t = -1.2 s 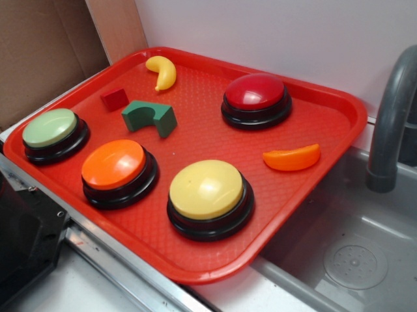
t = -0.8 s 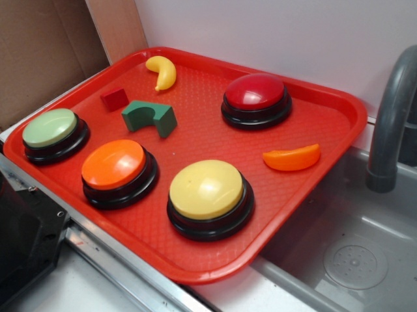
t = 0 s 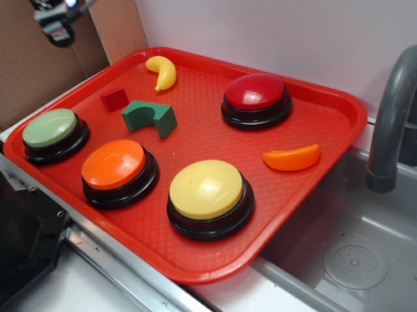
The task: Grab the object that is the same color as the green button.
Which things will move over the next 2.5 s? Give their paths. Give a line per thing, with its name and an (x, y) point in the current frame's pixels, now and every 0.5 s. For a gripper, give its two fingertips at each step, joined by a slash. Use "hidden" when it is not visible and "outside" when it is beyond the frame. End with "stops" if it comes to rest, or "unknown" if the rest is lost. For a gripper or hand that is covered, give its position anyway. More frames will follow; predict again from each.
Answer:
green arch block: (149, 118) (149, 118) (149, 118) (147, 118) (144, 118) (87, 60)
robot's right gripper: (74, 9)/(74, 38) (140, 65)/(131, 95) (156, 99)/(144, 130) (158, 109)/(150, 133) (150, 111)/(148, 125) (73, 39)/(83, 51)

